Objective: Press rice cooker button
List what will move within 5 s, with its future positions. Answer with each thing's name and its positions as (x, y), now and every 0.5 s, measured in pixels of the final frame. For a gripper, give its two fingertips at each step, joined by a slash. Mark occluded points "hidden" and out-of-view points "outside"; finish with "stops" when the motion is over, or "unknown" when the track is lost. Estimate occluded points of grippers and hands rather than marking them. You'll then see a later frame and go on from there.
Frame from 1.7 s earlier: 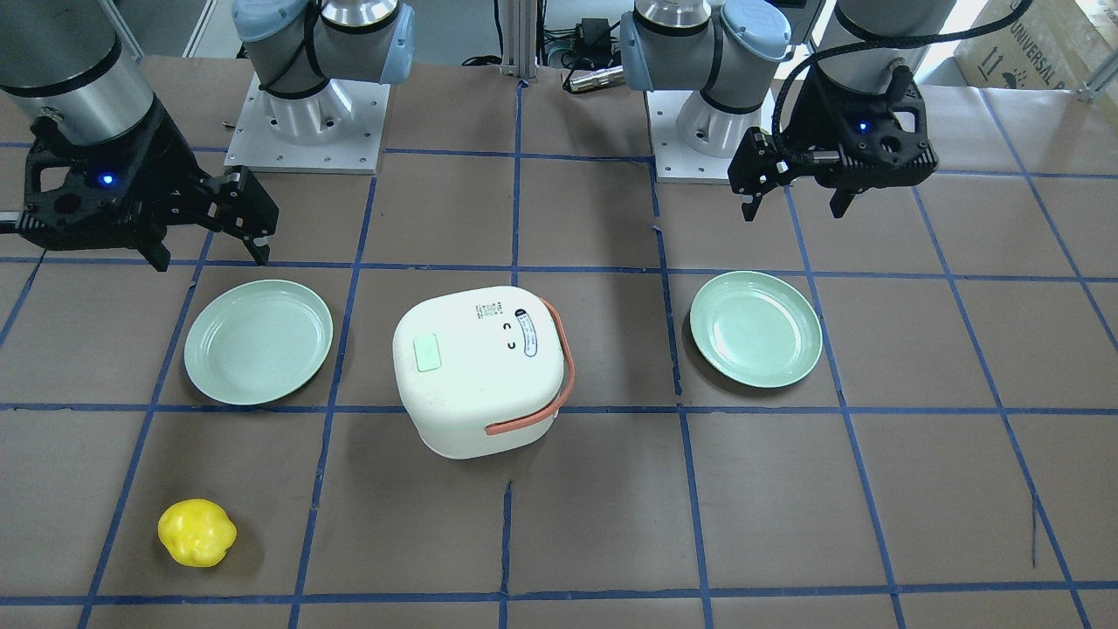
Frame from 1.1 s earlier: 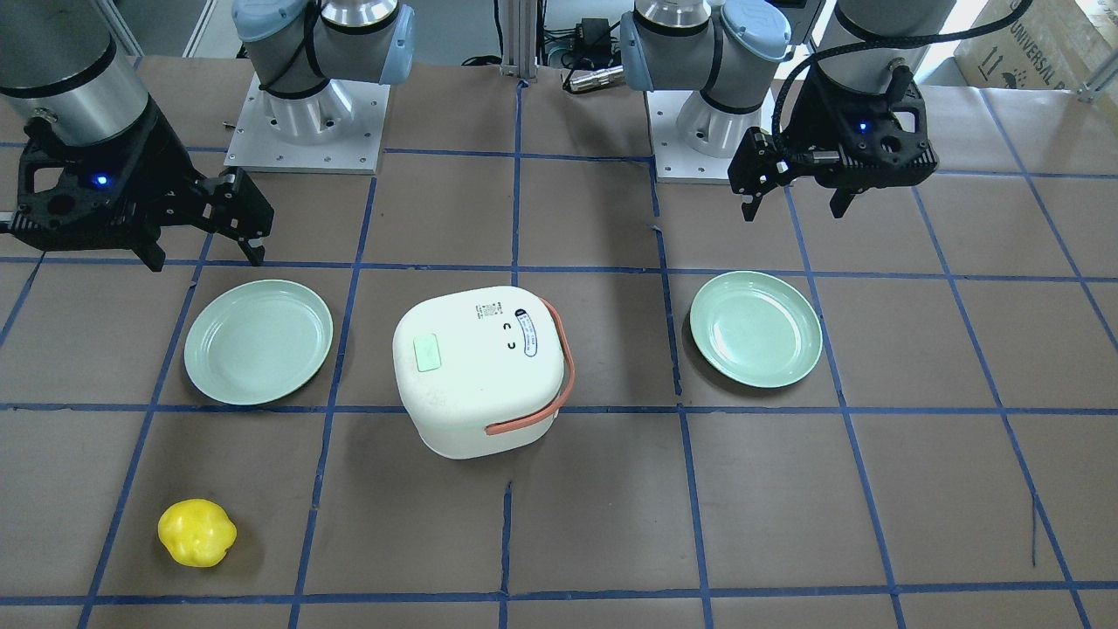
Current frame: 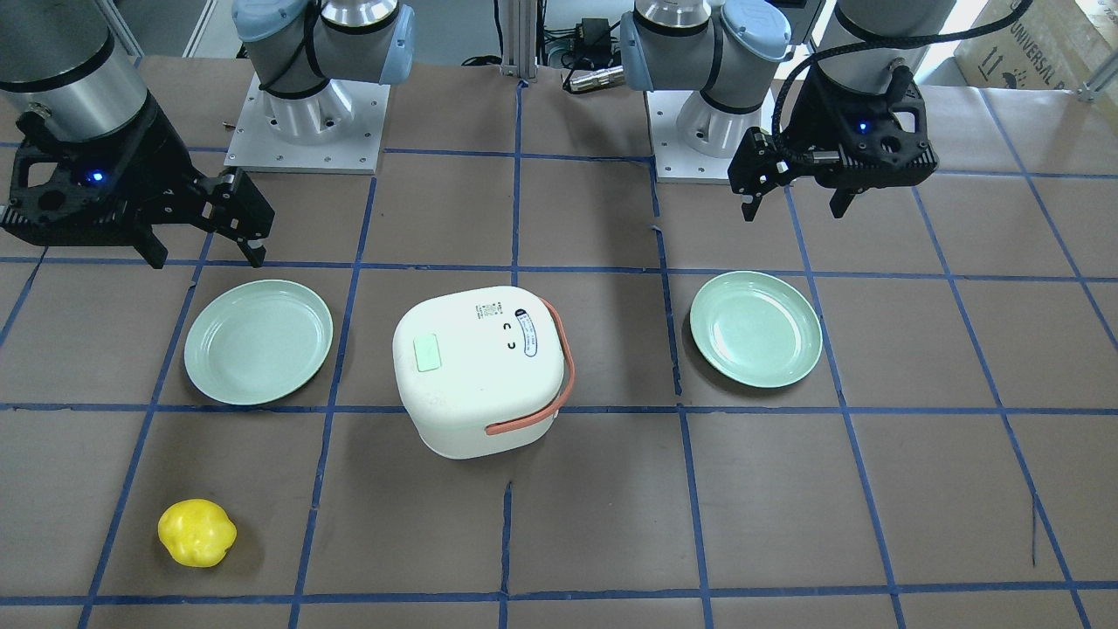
robot's right gripper: (256, 261)/(165, 261) (250, 267)/(181, 267) (225, 275)/(219, 275) (303, 283)/(302, 283) (354, 297)/(353, 298) (384, 318)/(383, 318) (402, 340)/(402, 340) (406, 360)/(405, 361) (423, 371)/(423, 371) stops

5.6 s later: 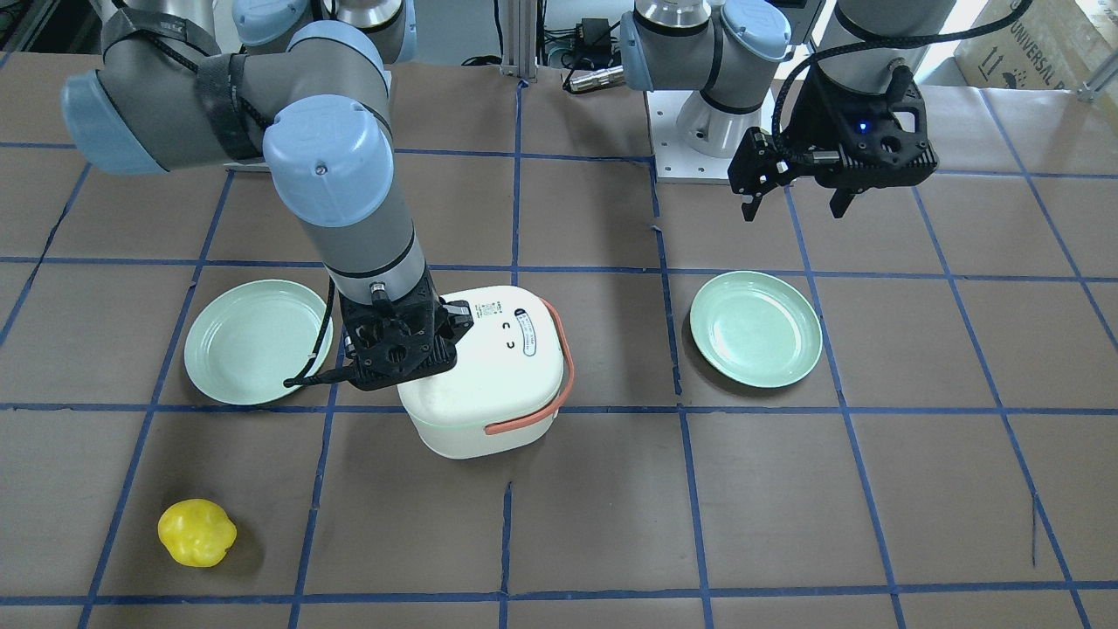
robot's right gripper: (423, 370)/(423, 370) (422, 370)/(421, 370) (418, 362)/(418, 362) (413, 348)/(413, 348) (390, 304)/(356, 310) (323, 279)/(227, 285) (279, 276)/(184, 276) (266, 275)/(171, 272) (258, 274)/(162, 270) (264, 270)/(169, 267) (277, 256)/(184, 253)

